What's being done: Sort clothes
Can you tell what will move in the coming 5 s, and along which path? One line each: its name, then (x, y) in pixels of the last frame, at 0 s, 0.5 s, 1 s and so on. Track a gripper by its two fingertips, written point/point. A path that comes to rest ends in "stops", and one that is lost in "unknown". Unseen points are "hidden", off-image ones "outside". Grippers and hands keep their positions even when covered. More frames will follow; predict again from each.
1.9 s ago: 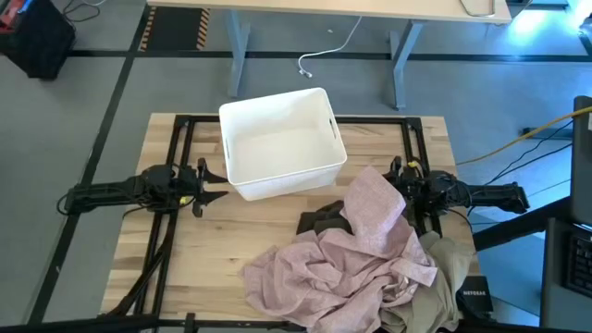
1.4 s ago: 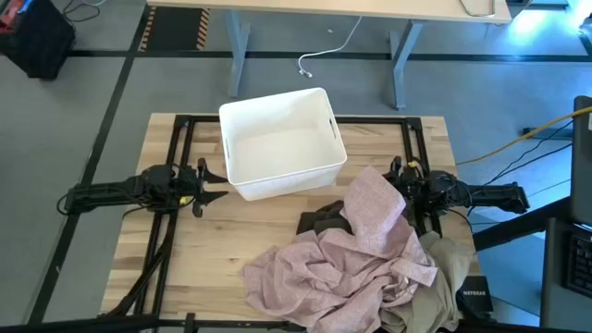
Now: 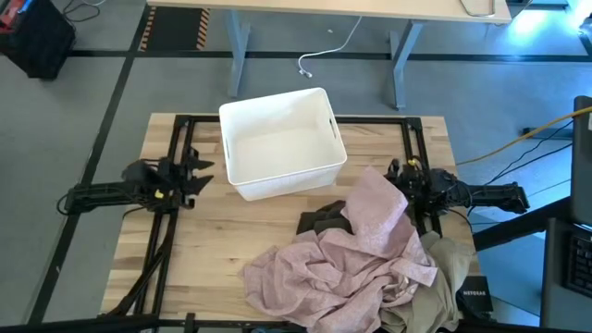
pink shirt: (344, 263) (344, 265) (340, 268) (340, 268) (340, 268) (340, 268) (340, 269) (339, 269) (339, 269) (339, 269) (335, 253)
left gripper: (215, 164)/(214, 176) (176, 135)/(193, 150) (168, 129)/(177, 142) (210, 146)/(213, 162) (212, 147)/(213, 162) (215, 148)/(214, 163) stops
right gripper: (372, 179)/(375, 191) (387, 155)/(392, 181) (361, 148)/(361, 162) (312, 222)/(319, 240) (316, 237)/(324, 258) (320, 253)/(329, 275) (321, 254)/(326, 268) (322, 253)/(324, 260) (322, 248)/(324, 253) (321, 241)/(322, 244) (311, 203)/(312, 207)

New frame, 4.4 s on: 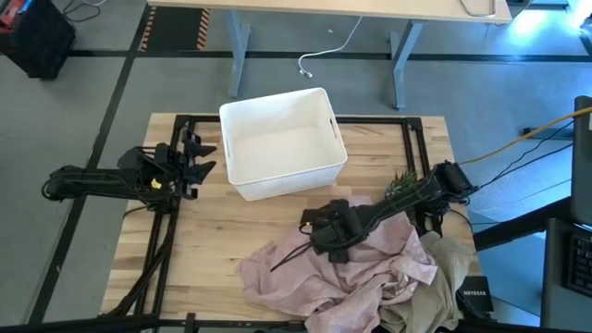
pink shirt: (339, 269) (337, 260) (327, 225) (294, 122) (285, 155) (289, 169) stops
right gripper: (323, 243)/(324, 247) (313, 218)/(314, 222) (303, 143)/(303, 148) (312, 30)/(310, 34) (278, 86)/(277, 91) (314, 131)/(314, 148) (322, 189)/(325, 205) (307, 168)/(307, 182) (292, 148)/(289, 159) (313, 197)/(314, 215) (324, 200)/(329, 216)

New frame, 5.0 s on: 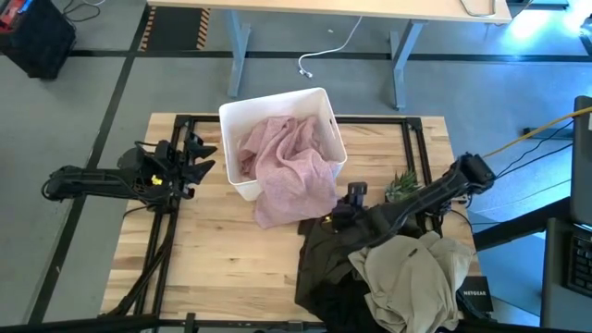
pink shirt: (288, 168) (288, 168) (288, 168) (287, 164) (289, 152) (290, 144) (288, 148) (286, 153) (284, 153) (282, 150) (281, 146)
left gripper: (217, 149)/(216, 161) (218, 149)/(216, 161) (218, 149)/(216, 162) (218, 149)/(216, 162) (218, 149)/(216, 161) (219, 149)/(217, 161) (222, 150)/(220, 162) (224, 151)/(223, 163) (226, 152)/(226, 165) (229, 154)/(229, 167) (229, 154)/(230, 167)
right gripper: (324, 200)/(329, 216) (320, 194)/(323, 206) (317, 189)/(317, 196) (310, 152)/(309, 156) (304, 108)/(302, 111) (305, 98)/(303, 104) (313, 127)/(313, 138) (321, 156)/(322, 172) (318, 166)/(315, 184) (307, 162)/(298, 180) (310, 141)/(300, 158)

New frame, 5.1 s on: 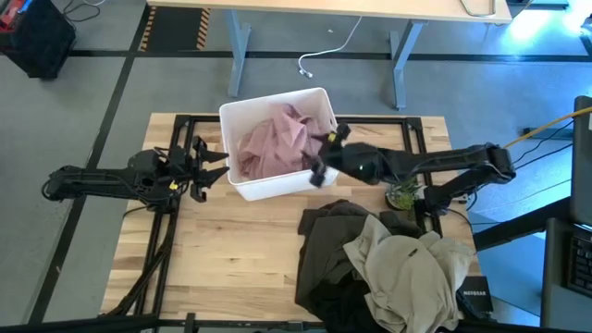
left gripper: (229, 154)/(230, 167) (235, 163)/(236, 175) (234, 163)/(234, 175) (231, 165)/(231, 177) (228, 168)/(228, 179) (226, 170)/(226, 181) (227, 171)/(227, 183) stops
right gripper: (311, 136)/(302, 153) (326, 152)/(317, 169) (324, 161)/(317, 179) (327, 171)/(322, 190) (330, 182)/(326, 200) (333, 192)/(330, 210) (333, 195)/(331, 213) (334, 197)/(332, 215) (336, 215)/(338, 233) (342, 234)/(347, 253) (357, 247)/(363, 267)

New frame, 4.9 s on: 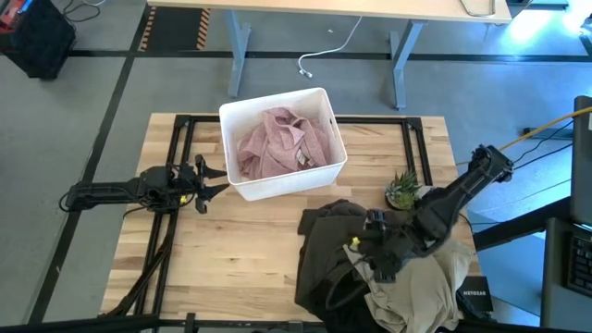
beige garment: (411, 276) (411, 276) (410, 275) (409, 274) (408, 274) (368, 220) (321, 112) (317, 125) (314, 137) (313, 142) (313, 142)
right gripper: (353, 243)/(358, 264) (373, 262)/(381, 280) (371, 261)/(377, 275) (369, 261)/(373, 270) (367, 261)/(369, 265) (350, 174)/(351, 178) (331, 46)/(329, 51) (293, 68)/(291, 74) (300, 109)/(299, 122) (319, 143)/(318, 160) (345, 173)/(343, 191)

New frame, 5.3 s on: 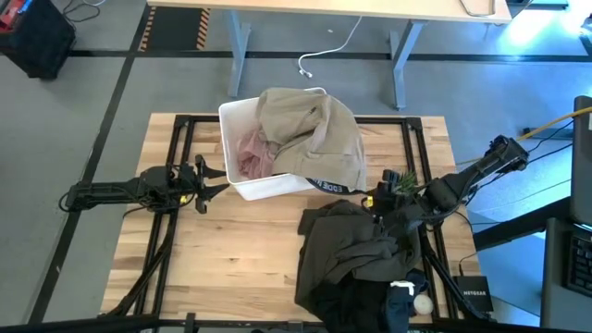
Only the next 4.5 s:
beige garment: (313, 142) (313, 142) (312, 142) (307, 135) (299, 132) (296, 134) (295, 136) (294, 138) stops
right gripper: (361, 191)/(358, 209) (353, 187)/(348, 204) (342, 188)/(339, 195) (325, 171)/(323, 176) (295, 126)/(293, 130) (278, 119)/(276, 123) (290, 124)/(288, 136) (311, 125)/(308, 145) (324, 138)/(321, 160) (327, 152)/(326, 173)

